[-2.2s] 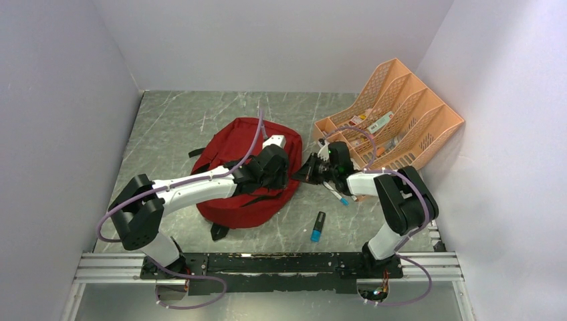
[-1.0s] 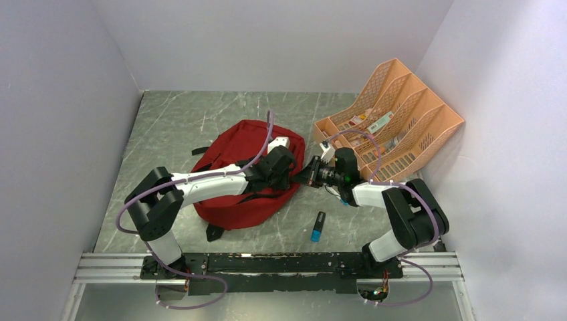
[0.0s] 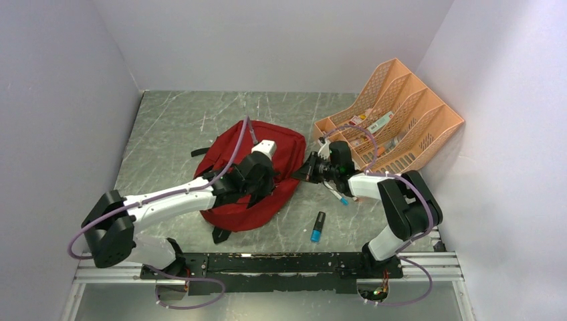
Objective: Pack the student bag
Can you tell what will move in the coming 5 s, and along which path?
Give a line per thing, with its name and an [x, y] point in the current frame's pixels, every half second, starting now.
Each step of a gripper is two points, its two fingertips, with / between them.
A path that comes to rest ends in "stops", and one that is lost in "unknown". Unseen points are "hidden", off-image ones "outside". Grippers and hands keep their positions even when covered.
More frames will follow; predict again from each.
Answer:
red backpack: [251, 176] [251, 172] [252, 169] [252, 169] [253, 169] [253, 169] [253, 169] [256, 169] stops
robot's left gripper: [274, 184]/[274, 184] [263, 190]/[263, 190] [253, 199]/[253, 199] [253, 198]/[253, 198] [256, 194]/[256, 194] [256, 196]/[256, 196] [254, 194]/[254, 194] [233, 192]/[233, 192] [207, 185]/[207, 185] [205, 168]/[205, 168] [211, 164]/[211, 164]
robot's right gripper: [292, 175]/[292, 175] [292, 165]/[292, 165] [293, 160]/[297, 161] [287, 163]/[295, 164] [273, 189]/[286, 194] [271, 188]/[279, 193] [282, 191]/[282, 191] [293, 194]/[293, 194] [297, 193]/[297, 193] [305, 187]/[305, 187] [304, 181]/[317, 183]

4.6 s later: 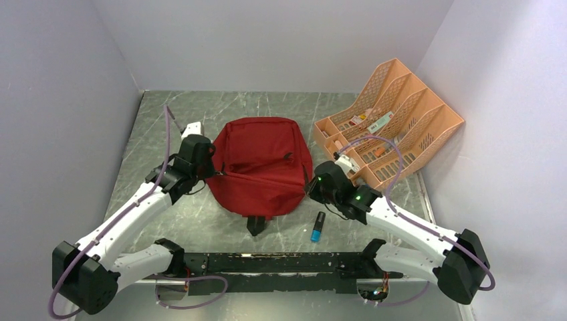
red backpack: [260, 167] [257, 168] [257, 169] [257, 169] [257, 169] [260, 171] [262, 174] [261, 177] stops
robot's left gripper: [210, 164]/[210, 164] [210, 166]/[210, 166] [217, 171]/[217, 171] [218, 170]/[218, 170] [217, 170]/[217, 170] [210, 168]/[210, 168] [209, 160]/[209, 160] [210, 161]/[210, 161] [214, 160]/[214, 160] [189, 139]/[207, 134] [200, 182]/[221, 172]
robot's right gripper: [306, 187]/[308, 188] [302, 178]/[317, 179] [247, 183]/[258, 174] [228, 201]/[235, 189] [227, 202]/[227, 202] [236, 209]/[237, 209] [244, 214]/[244, 213] [247, 223]/[247, 222] [246, 222]/[246, 221] [232, 224]/[237, 211] [268, 171]/[284, 165]

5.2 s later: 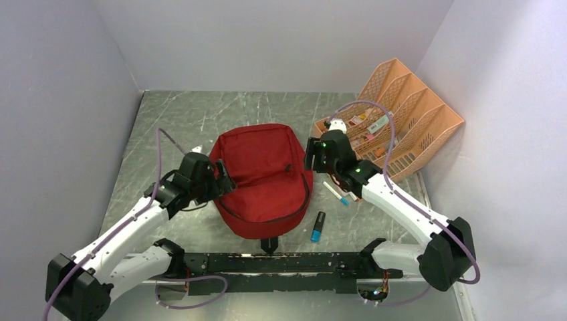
red backpack: [261, 181] [261, 181] [252, 177] [246, 177] stops
robot's left gripper: [215, 195]/[236, 186] [225, 212]/[236, 208] [213, 183]/[215, 183] [198, 152]/[214, 150] [258, 162]/[269, 166] [262, 171]/[273, 174] [262, 176]/[273, 179] [266, 179]/[273, 181] [269, 181]/[269, 181] stops
robot's right gripper: [304, 159]/[321, 159] [304, 185]/[314, 185] [285, 202]/[287, 202] [282, 188]/[293, 186] [288, 182]/[299, 182] [288, 185]/[299, 186] [288, 186]/[298, 187] [287, 187]/[297, 187] [287, 188]/[298, 189] [283, 182]/[298, 186] [284, 187]/[293, 189]

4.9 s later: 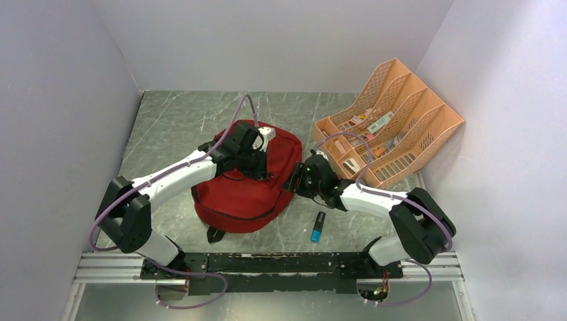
red backpack: [246, 177] [247, 177] [248, 177] [248, 178] [248, 178] [248, 178] [248, 177] [239, 165] [236, 158] stops
robot's left gripper: [268, 177]/[268, 177] [253, 167]/[253, 167] [217, 153]/[217, 153] [206, 156]/[207, 155] [189, 152]/[203, 148] [184, 194]/[198, 184] [199, 200]/[199, 200] [180, 156]/[180, 156] [174, 135]/[184, 131] [215, 136]/[227, 134] [229, 152]/[240, 150]
robot's right gripper: [283, 186]/[294, 189] [292, 189]/[292, 189] [296, 188]/[296, 188] [295, 187]/[295, 187] [295, 177]/[303, 178] [288, 172]/[298, 171] [288, 172]/[298, 171] [290, 174]/[301, 173] [295, 176]/[306, 175] stops

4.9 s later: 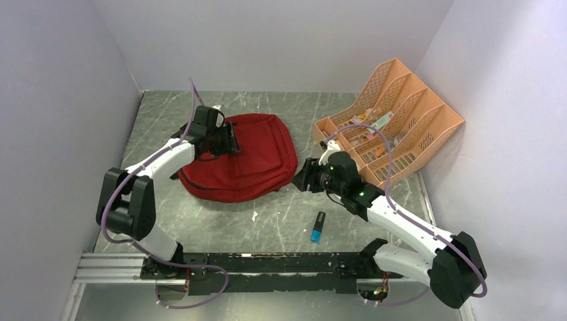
robot's left gripper: [229, 152]/[240, 149] [223, 156]/[233, 153] [227, 159]/[227, 159] [233, 172]/[233, 172] [228, 181]/[229, 181] [229, 181]/[229, 181] [229, 180]/[229, 180] [226, 164]/[226, 164] [224, 177]/[224, 177] [220, 176]/[228, 175] [215, 176]/[224, 174]
robot's right gripper: [292, 179]/[303, 178] [292, 179]/[303, 178] [291, 179]/[303, 179] [269, 176]/[282, 171] [238, 172]/[253, 160] [234, 165]/[248, 153] [245, 158]/[246, 158] [245, 145]/[245, 145] [252, 151]/[252, 151] [246, 155]/[246, 155] [240, 159]/[247, 154]

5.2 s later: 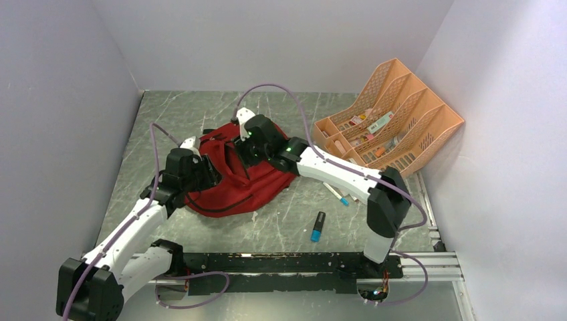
black highlighter with blue cap: [318, 226] [318, 226] [318, 226] [318, 226] [317, 227] [311, 220] [278, 184] [266, 181] [259, 181] [240, 182] [221, 184]
robot's left gripper: [214, 178]/[222, 176] [213, 174]/[222, 173] [216, 171]/[224, 170] [217, 172]/[225, 171] [218, 172]/[226, 171] [221, 173]/[229, 173] [239, 169]/[248, 171] [258, 178]/[265, 181] [262, 181]/[267, 183] [260, 179]/[262, 180] [226, 181]/[229, 180]
robot's right gripper: [240, 157]/[247, 152] [275, 168]/[289, 165] [312, 195]/[329, 199] [315, 211]/[331, 216] [315, 214]/[327, 218] [315, 210]/[321, 212] [279, 168]/[284, 170] [264, 165]/[268, 167] [258, 165]/[263, 166] [256, 166]/[263, 166] [256, 155]/[269, 153]

